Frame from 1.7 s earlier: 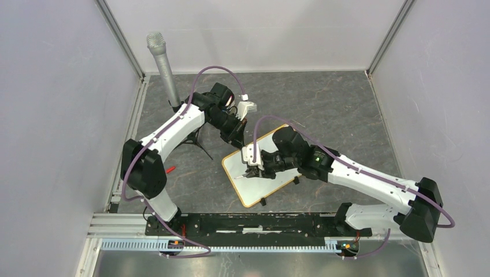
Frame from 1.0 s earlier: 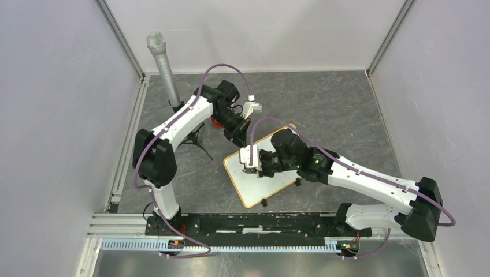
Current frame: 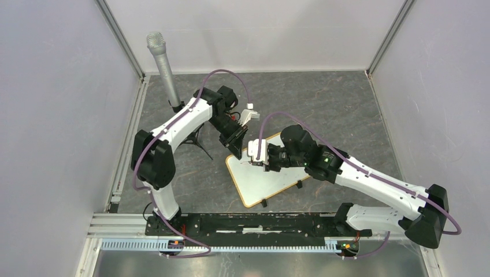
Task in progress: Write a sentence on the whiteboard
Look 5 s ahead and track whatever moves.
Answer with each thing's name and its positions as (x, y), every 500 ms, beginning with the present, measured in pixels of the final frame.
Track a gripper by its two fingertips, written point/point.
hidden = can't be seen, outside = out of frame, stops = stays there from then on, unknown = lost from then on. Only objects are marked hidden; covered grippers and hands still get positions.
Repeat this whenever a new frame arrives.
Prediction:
red-ink marker: (250, 162) (250, 161) (249, 160) (247, 158) (246, 156) (244, 153) (244, 157) (247, 165) (250, 165) (252, 163) (253, 159)
robot's right gripper: (252, 162)/(252, 161) (251, 161)/(251, 160) (250, 160)/(250, 158) (249, 158)/(250, 157) (247, 157)/(247, 156) (245, 153)/(245, 152) (247, 156)/(247, 154) (250, 165)/(250, 164) (252, 167)/(252, 166) (256, 165)/(256, 164) (255, 160)/(256, 159)

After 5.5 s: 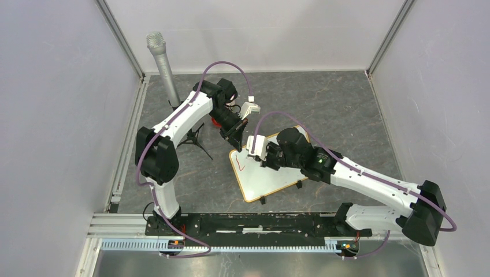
red-ink marker: (253, 158) (250, 156) (252, 160) (254, 160) (255, 157) (253, 156) (257, 155) (258, 156) (259, 158) (263, 161) (264, 159)
robot's right gripper: (256, 158)/(256, 156) (254, 157)/(254, 156) (254, 161)/(255, 160) (259, 163)/(259, 162) (259, 156)/(260, 155) (256, 156)/(256, 155) (259, 156)/(259, 155) (260, 155)/(260, 154) (262, 157)/(262, 156) (265, 160)/(265, 159) (266, 159)/(266, 158)

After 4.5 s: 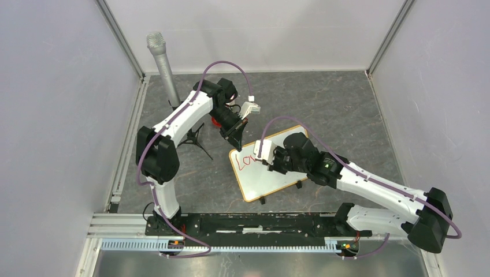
red-ink marker: (263, 161) (264, 159) (266, 154) (269, 154) (267, 155) (269, 153) (271, 150) (272, 148) (271, 148) (269, 150) (270, 155)
robot's right gripper: (265, 161)/(265, 159) (266, 159)/(266, 158) (268, 153)/(269, 152) (269, 155)/(269, 154) (269, 155)/(269, 154) (274, 151)/(274, 150) (275, 150)/(276, 149) (274, 149)/(274, 147) (272, 149)/(272, 147) (270, 150)/(270, 149) (271, 155)/(271, 154)

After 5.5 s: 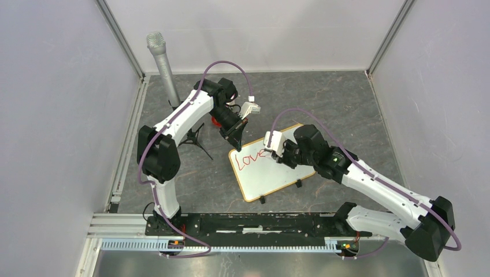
red-ink marker: (273, 155) (275, 152) (287, 146) (288, 148) (286, 147) (284, 146) (282, 145) (282, 148) (284, 149) (284, 146) (285, 151)
robot's right gripper: (275, 155)/(275, 154) (277, 155)/(278, 153) (287, 146)/(288, 145) (288, 147)/(288, 146) (285, 146)/(286, 145) (285, 145)/(285, 144) (283, 144)/(283, 143) (282, 147)/(283, 146) (286, 148)/(286, 147) (285, 145)/(285, 144) (287, 150)/(287, 149)

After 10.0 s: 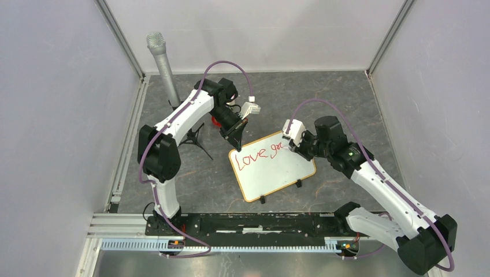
red-ink marker: (291, 147) (292, 142) (290, 143) (293, 142) (294, 140) (297, 143) (296, 142) (297, 141) (299, 145) (296, 138) (300, 139)
robot's right gripper: (292, 147)/(292, 146) (294, 143)/(295, 141) (291, 144)/(292, 143) (291, 145)/(292, 143) (294, 141)/(295, 140) (298, 143)/(299, 142) (299, 144)/(299, 143) (299, 140)/(299, 139) (301, 145)/(302, 144) (301, 138)/(302, 137) (304, 139)/(305, 138)

